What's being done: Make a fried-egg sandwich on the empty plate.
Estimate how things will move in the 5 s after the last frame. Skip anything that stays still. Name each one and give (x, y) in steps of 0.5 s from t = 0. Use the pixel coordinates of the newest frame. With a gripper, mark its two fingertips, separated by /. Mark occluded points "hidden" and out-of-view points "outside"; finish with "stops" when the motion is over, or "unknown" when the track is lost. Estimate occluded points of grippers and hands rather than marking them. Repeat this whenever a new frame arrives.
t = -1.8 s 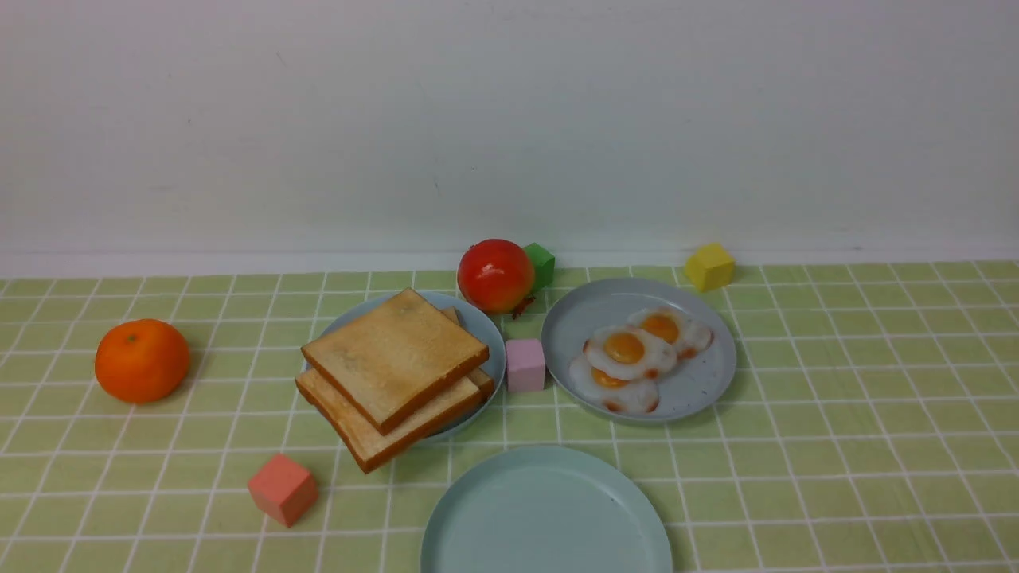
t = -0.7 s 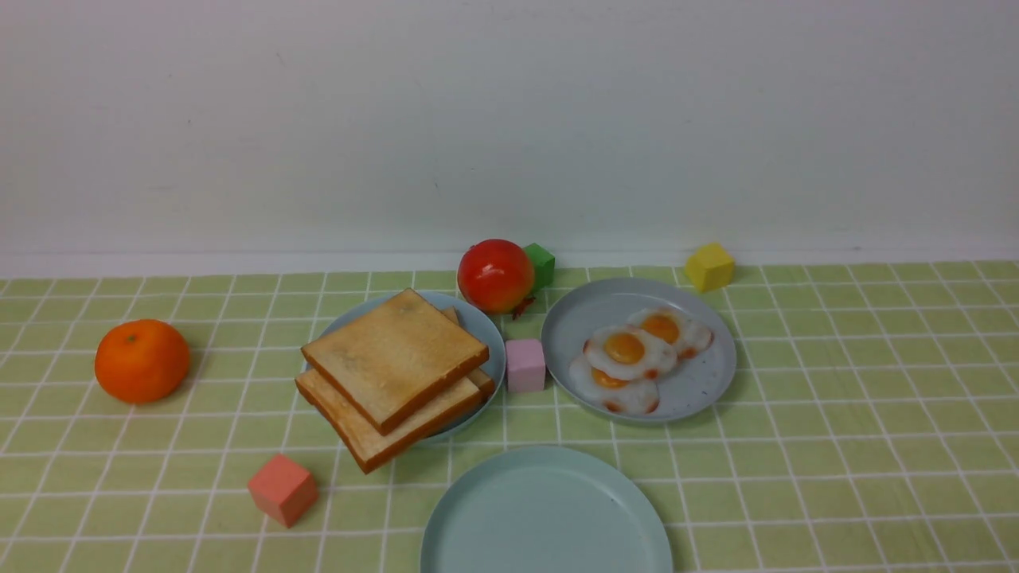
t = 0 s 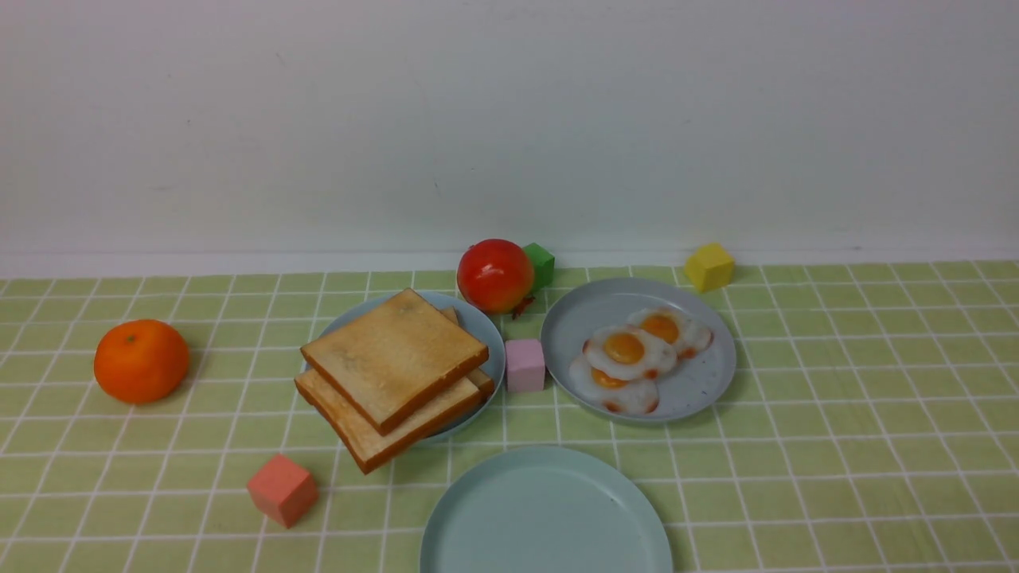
slice of toast: (395, 358) (395, 358) (395, 358) (395, 358) (395, 358) (395, 358) (395, 358) (390, 323) (553, 516) (549, 538) (548, 543)
robot's left gripper: outside outside outside outside (225, 339)/(259, 313) (280, 344)/(322, 330) (311, 354)/(332, 346) (318, 290)/(319, 290) (484, 458)/(485, 459) (465, 466)/(500, 477) (431, 282)/(466, 292)
robot's right gripper: outside outside outside outside (821, 405)/(855, 402) (816, 439)/(849, 432) (816, 441)/(849, 434) (818, 449)/(851, 441) (818, 444)/(851, 436) (817, 440)/(849, 432) (748, 331)/(782, 341)

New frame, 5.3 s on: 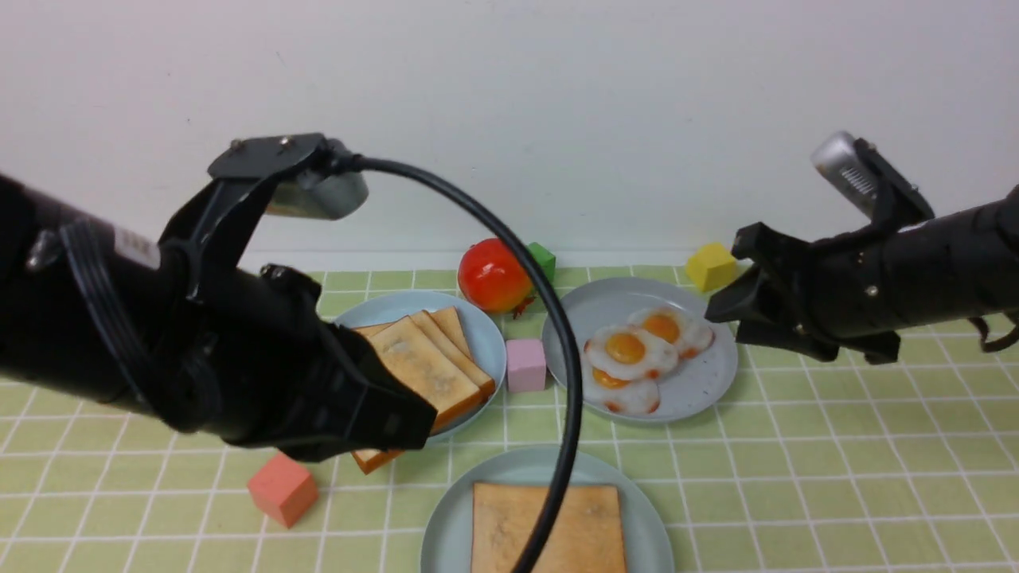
fried egg: (629, 352) (629, 352) (629, 351) (629, 350) (584, 361) (540, 536) (551, 533) stops
slice of toast: (387, 393) (387, 393) (387, 393) (387, 393) (387, 393) (387, 393) (387, 393) (387, 393) (387, 393) (395, 392) (458, 448)
robot's left gripper: (421, 426)/(421, 426) (420, 428)/(420, 428) (420, 426)/(420, 426) (409, 430)/(409, 430) (284, 497)/(287, 498) (286, 511)/(291, 511) (292, 450)/(300, 449) (264, 427)/(300, 403) (334, 445)/(377, 398) (353, 413)/(361, 405) (440, 469)/(449, 464)
robot's right gripper: (709, 310)/(737, 330) (666, 335)/(694, 364) (653, 352)/(673, 377) (665, 356)/(670, 362) (637, 345)/(643, 349) (579, 502)/(596, 506) (644, 438)/(696, 420) (769, 389)/(826, 321) (745, 418)/(745, 417) (746, 424)/(746, 424) (739, 429)/(740, 428)

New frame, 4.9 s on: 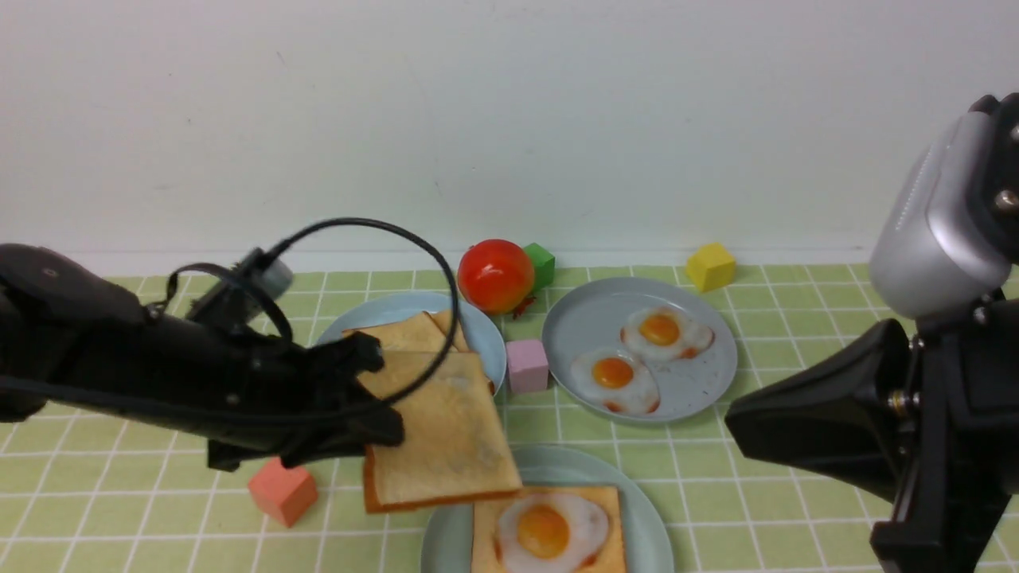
slice of toast: (435, 431) (549, 514) (533, 520) stops
robot's left gripper: (391, 442)/(400, 437) (498, 532)/(508, 528) (452, 563)/(504, 544) (305, 507)/(379, 485) outside outside outside outside stops
robot's right gripper: (740, 429)/(741, 428) (739, 435)/(740, 432) (817, 416)/(820, 412) outside outside outside outside outside outside outside outside

